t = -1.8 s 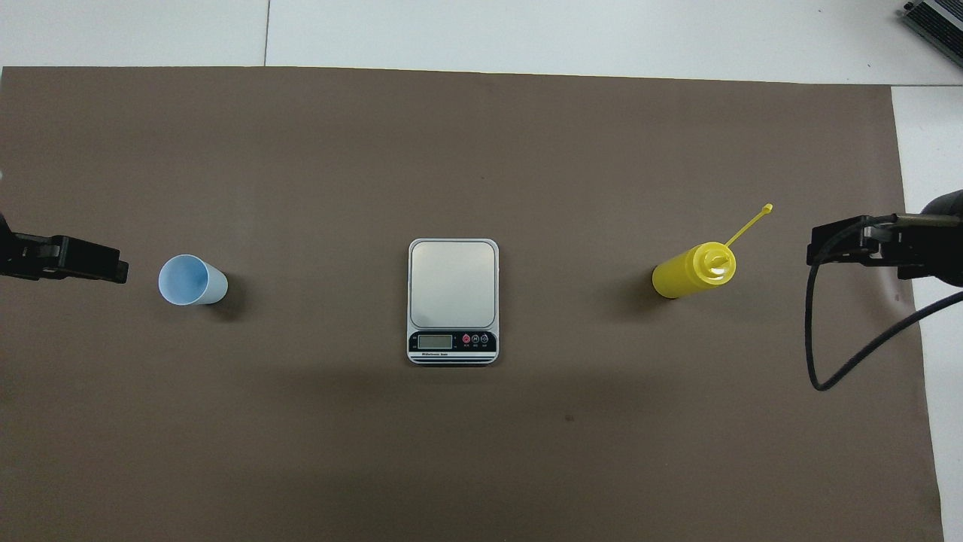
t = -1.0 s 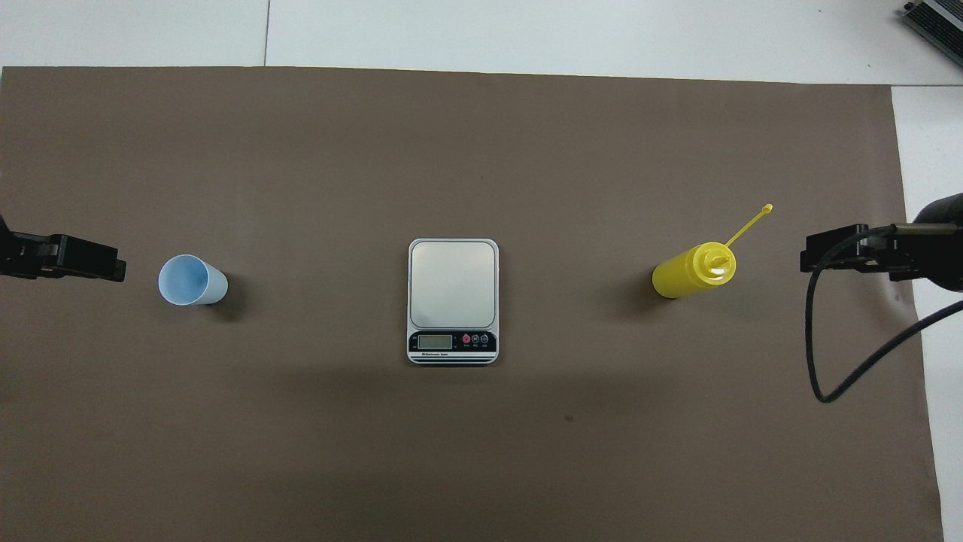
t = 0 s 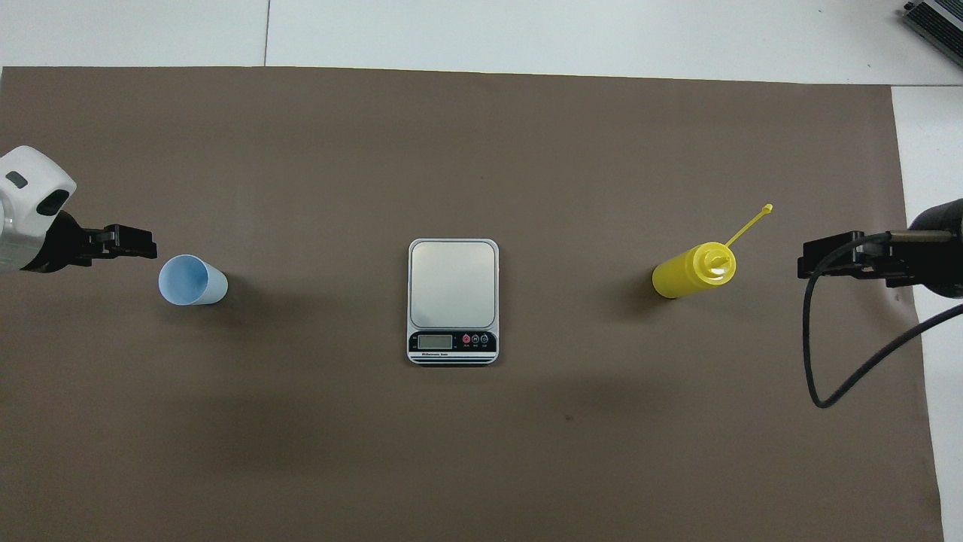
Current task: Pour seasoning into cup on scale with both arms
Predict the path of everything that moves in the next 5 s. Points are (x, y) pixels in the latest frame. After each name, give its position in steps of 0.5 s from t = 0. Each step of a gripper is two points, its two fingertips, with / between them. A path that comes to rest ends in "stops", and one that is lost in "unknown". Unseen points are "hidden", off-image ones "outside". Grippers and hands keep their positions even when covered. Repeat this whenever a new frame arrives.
light blue cup: (193, 280) (193, 280) (193, 280) (188, 277) (177, 246) (224, 223) (334, 232) (402, 254) (434, 266) (446, 282) (453, 289)
robot's left gripper: (146, 247)/(84, 255) (173, 264)/(116, 274) (186, 274)/(136, 285) (170, 282)/(168, 282) (138, 247)/(136, 247) (199, 224)/(197, 225) (313, 233)/(311, 234) (384, 252)/(382, 253) (415, 268)/(413, 269) (427, 283)/(425, 284) (430, 286)/(428, 286)

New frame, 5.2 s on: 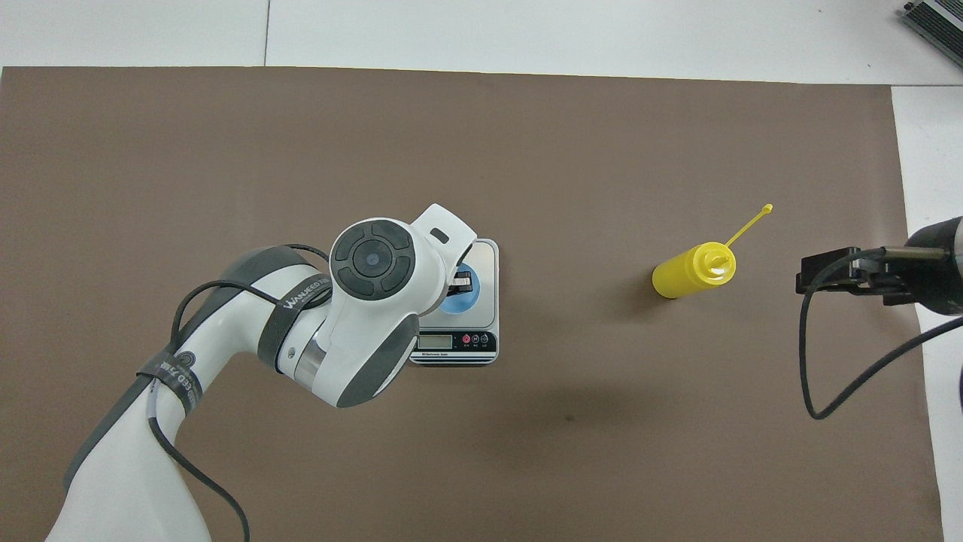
robot's left gripper: (433, 287)/(431, 288) (437, 287)/(426, 289) (426, 254)/(369, 264) (331, 224)/(269, 233) (258, 227)/(191, 228) (183, 242)/(106, 238) (141, 242)/(59, 240) (129, 243)/(47, 245) (131, 253)/(48, 252) (129, 258)/(46, 257) (114, 263)/(27, 260)
robot's right gripper: (886, 293)/(804, 283) (887, 293)/(804, 283) (887, 293)/(804, 283) (886, 293)/(803, 284) (904, 281)/(824, 289) (897, 267)/(835, 293) (862, 262)/(815, 301) (830, 264)/(794, 309) (808, 259)/(778, 309) (783, 253)/(759, 306) (738, 252)/(719, 303)

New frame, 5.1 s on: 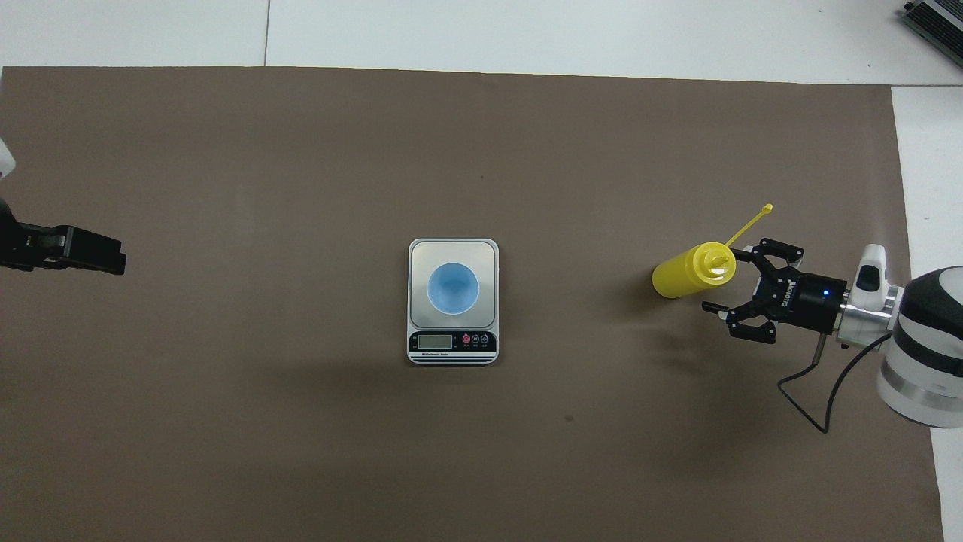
yellow squeeze bottle: (694, 271) (694, 271) (692, 271) (692, 264) (698, 233) (678, 195) (620, 182) (569, 194) (566, 202) (557, 206) (545, 222)
robot's right gripper: (723, 253)/(704, 302) (692, 253)/(674, 299) (683, 250)/(665, 295) (679, 245)/(666, 276) (680, 218)/(671, 246) (661, 185)/(650, 216) (614, 171)/(597, 201) (581, 176)/(571, 210) (558, 183)/(563, 216) (545, 187)/(561, 215) (535, 201)/(556, 227)

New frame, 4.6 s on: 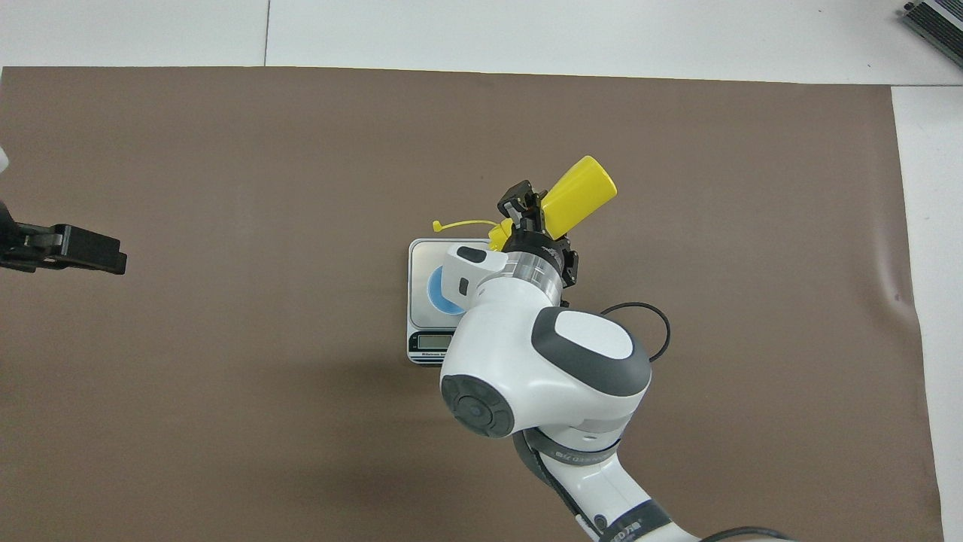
yellow squeeze bottle: (552, 211) (542, 226) (534, 234) (529, 239) (528, 239) (525, 237) (543, 225) (576, 232) (607, 229) (669, 216) (707, 222)
robot's right gripper: (542, 191)/(560, 218) (535, 201)/(556, 227) (530, 204)/(549, 230) (521, 211)/(541, 236) (521, 211)/(540, 236) (518, 210)/(536, 236) (536, 199)/(547, 228) (571, 206)/(569, 240) (614, 209)/(605, 244) (672, 201)/(661, 235) (693, 208)/(681, 237)

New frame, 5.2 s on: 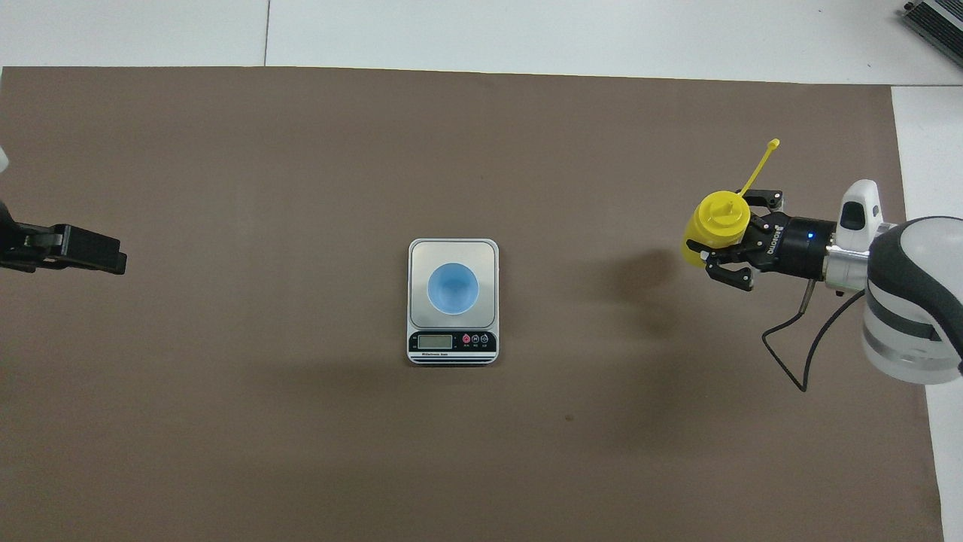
yellow squeeze bottle: (716, 227) (722, 241) (715, 246) stops
robot's right gripper: (698, 213)/(686, 242) (704, 224)/(693, 252) (699, 226)/(687, 256) (718, 213)/(697, 264) (743, 238)/(729, 291) (795, 246)/(781, 303) (823, 256)/(797, 310) (827, 256)/(778, 296) (841, 225)/(767, 245) (909, 205)/(821, 217) (961, 223)/(867, 230)

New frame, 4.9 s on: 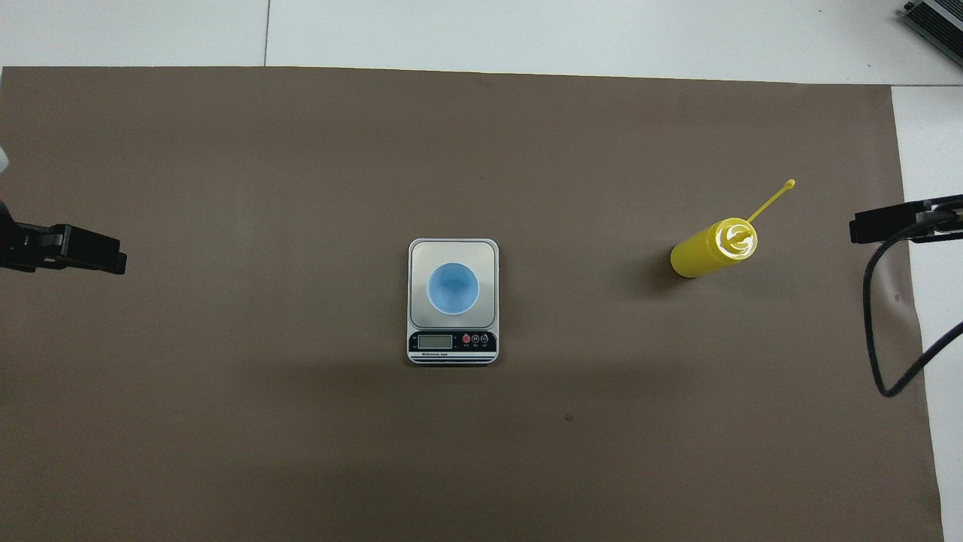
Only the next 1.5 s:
robot's right gripper: (953, 221)/(859, 229) outside/(873, 241) (928, 249)/(840, 255) (933, 252)/(845, 256)

